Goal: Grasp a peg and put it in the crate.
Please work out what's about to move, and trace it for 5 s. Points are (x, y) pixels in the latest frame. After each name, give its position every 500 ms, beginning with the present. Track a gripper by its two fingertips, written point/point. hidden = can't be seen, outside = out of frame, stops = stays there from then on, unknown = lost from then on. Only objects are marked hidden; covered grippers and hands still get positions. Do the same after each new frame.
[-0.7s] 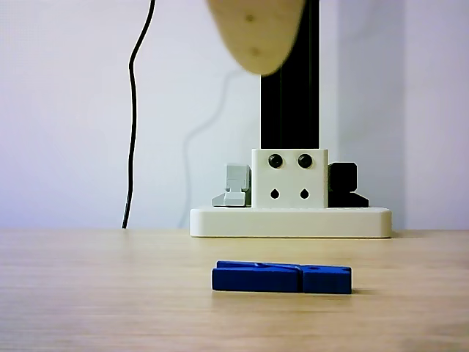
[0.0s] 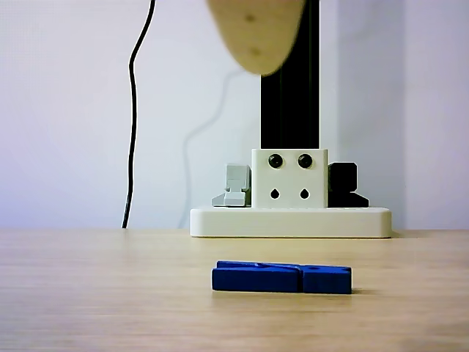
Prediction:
blue clothes peg: (281, 277) (281, 277) (281, 277) (272, 275) (253, 275) (261, 274) (285, 275) (292, 276) (292, 280) (296, 279) (285, 111)
white robot gripper: (262, 72)/(262, 62) (262, 133)/(262, 123) (262, 195)/(262, 183) (266, 212)/(266, 186) (267, 176)/(266, 143) (262, 188)/(262, 157) (262, 264)/(262, 234) (262, 291)/(262, 266) (262, 295)/(261, 278) (268, 296)/(265, 283) (287, 132)/(269, 123)

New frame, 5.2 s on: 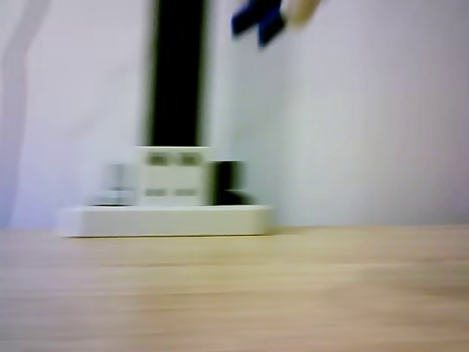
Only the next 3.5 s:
blue clothes peg: (276, 0) (273, 4) (273, 52) (273, 121) (270, 233) hidden hidden hidden
white robot gripper: (297, 24)/(270, 16) (293, 29)/(262, 20) (292, 77)/(257, 69) (292, 143)/(250, 136) (292, 143)/(210, 133) (288, 40)/(270, 26) outside outside

